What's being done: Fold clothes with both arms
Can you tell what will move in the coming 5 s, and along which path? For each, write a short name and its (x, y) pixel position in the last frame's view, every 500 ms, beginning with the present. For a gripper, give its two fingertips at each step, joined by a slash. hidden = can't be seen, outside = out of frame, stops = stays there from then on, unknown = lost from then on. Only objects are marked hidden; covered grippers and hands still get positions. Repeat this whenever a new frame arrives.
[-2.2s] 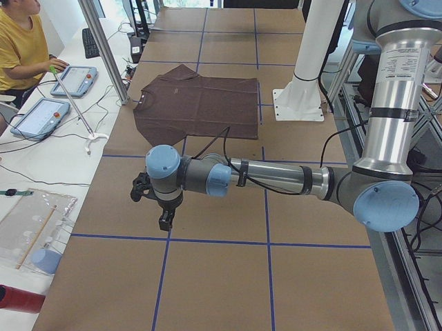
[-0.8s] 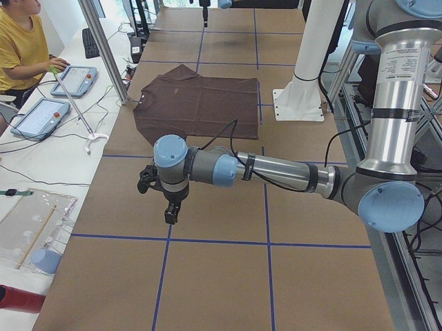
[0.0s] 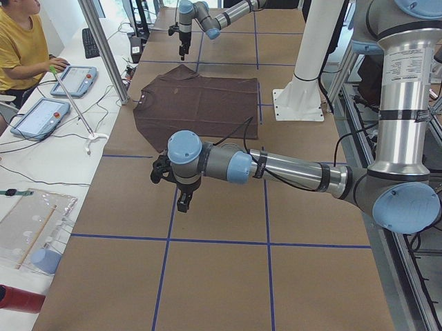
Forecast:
robot's left gripper: (186, 207)/(194, 184) (187, 207)/(195, 184) (187, 207)/(195, 184) (187, 207)/(195, 184) (187, 206)/(195, 184) (187, 206)/(195, 183) (186, 205)/(195, 182) (187, 202)/(195, 180) (187, 180)/(196, 158) (173, 154)/(181, 135) (159, 146)/(163, 131)
robot's right gripper: (183, 58)/(187, 53) (181, 63)/(185, 58) (182, 65)/(185, 60) (183, 64)/(185, 62) (183, 64)/(184, 63) (182, 63)/(182, 63) (178, 71)/(178, 71) (171, 80)/(171, 80) (169, 81)/(172, 78) (174, 61)/(181, 58) (179, 46)/(186, 44)

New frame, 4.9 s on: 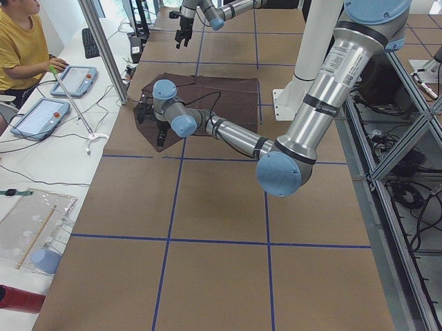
robot's left gripper: (162, 146)/(166, 130) (158, 148)/(160, 134) (158, 150)/(160, 139) (159, 152)/(160, 142) (159, 152)/(160, 145) (161, 137)/(161, 137) (165, 126)/(165, 125) (163, 121)/(163, 120) (161, 120)/(161, 120) (175, 116)/(174, 108) (197, 115)/(196, 101)
robot's right gripper: (178, 48)/(185, 46) (180, 44)/(187, 43) (181, 45)/(189, 43) (182, 45)/(189, 43) (182, 45)/(189, 43) (183, 46)/(190, 44) (183, 47)/(190, 45) (185, 51)/(192, 48) (186, 52)/(192, 49) (192, 56)/(198, 53) (220, 66)/(225, 62)

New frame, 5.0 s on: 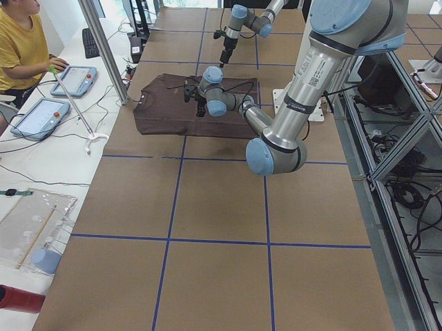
robot's left gripper: (198, 115)/(197, 101) (204, 117)/(203, 102) (204, 118)/(203, 104) (204, 118)/(203, 104) (204, 118)/(203, 104) (204, 118)/(202, 104) (211, 118)/(208, 104) (236, 124)/(231, 110) (248, 136)/(242, 123) (252, 141)/(247, 130) (256, 141)/(252, 132)
robot's right gripper: (222, 66)/(227, 62) (249, 73)/(254, 67) (257, 78)/(261, 73) (256, 80)/(260, 75) (254, 78)/(257, 76) (256, 78)/(256, 78) (256, 76)/(256, 76) stops

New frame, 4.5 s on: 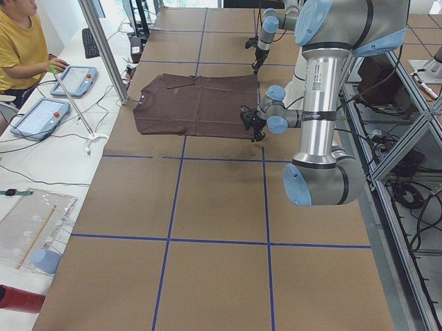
dark brown t-shirt: (196, 105) (196, 105) (196, 105) (204, 104) (208, 103) (207, 103) (205, 103) (200, 103) (196, 103) stops
robot's left gripper: (252, 141)/(247, 130) (256, 141)/(251, 132) (256, 140)/(253, 133) (258, 128)/(258, 127) (279, 113)/(279, 113) (270, 106)/(270, 105) (222, 111)/(222, 111) (189, 116)/(189, 116) (176, 120)/(176, 120) (173, 125)/(173, 125) (173, 129)/(172, 123)
robot's right gripper: (256, 72)/(256, 72) (256, 72)/(256, 72) (256, 72)/(256, 72) (258, 72)/(258, 72) (272, 64)/(272, 64) (261, 58)/(261, 58) (222, 62)/(222, 62) (196, 63)/(196, 63) (183, 67)/(183, 67) (179, 69)/(179, 69) (177, 69)/(179, 68)

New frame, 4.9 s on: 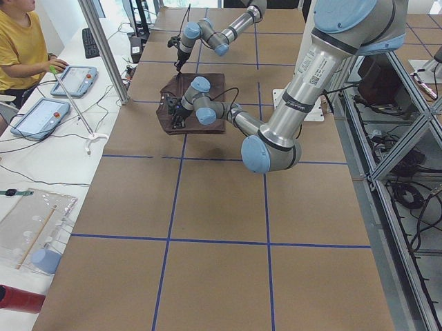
robot's left gripper: (173, 128)/(172, 125) (175, 127)/(173, 119) (178, 122)/(176, 113) (178, 118)/(177, 109) (179, 119)/(177, 110) stops
robot's right gripper: (178, 69)/(179, 68) (186, 66)/(189, 64) (209, 72)/(215, 68) (212, 75)/(218, 71) (213, 74)/(219, 71) (219, 73)/(225, 69) (222, 75)/(227, 71) (222, 75)/(226, 72) (222, 75)/(225, 72) (223, 74)/(223, 74) (224, 71)/(224, 71)

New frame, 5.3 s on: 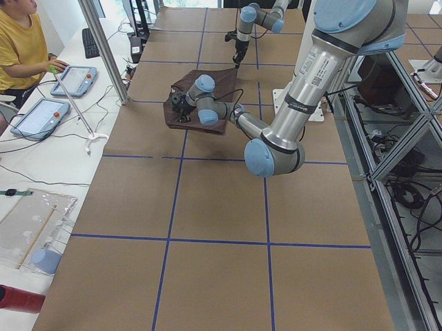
dark brown t-shirt: (200, 99) (228, 91) (240, 89) (242, 90) (243, 91) (244, 91) (243, 91) (240, 93) (237, 95) (232, 97) (211, 105)
robot's left gripper: (179, 121)/(177, 113) (189, 116)/(187, 107) (204, 113)/(201, 102) (232, 120)/(226, 109) (240, 124)/(234, 113) (247, 124)/(241, 114) (246, 125)/(241, 116) (243, 124)/(239, 119) (238, 121)/(238, 121) (212, 123)/(211, 123) (167, 120)/(167, 119)
robot's right gripper: (237, 67)/(237, 67) (272, 58)/(272, 58) (275, 57)/(276, 54) (244, 50)/(251, 45) (231, 48)/(239, 43) (226, 49)/(233, 44) (225, 50)/(233, 45) (224, 51)/(232, 46) (223, 53)/(231, 47) (222, 54)/(229, 49) (220, 54)/(227, 50)

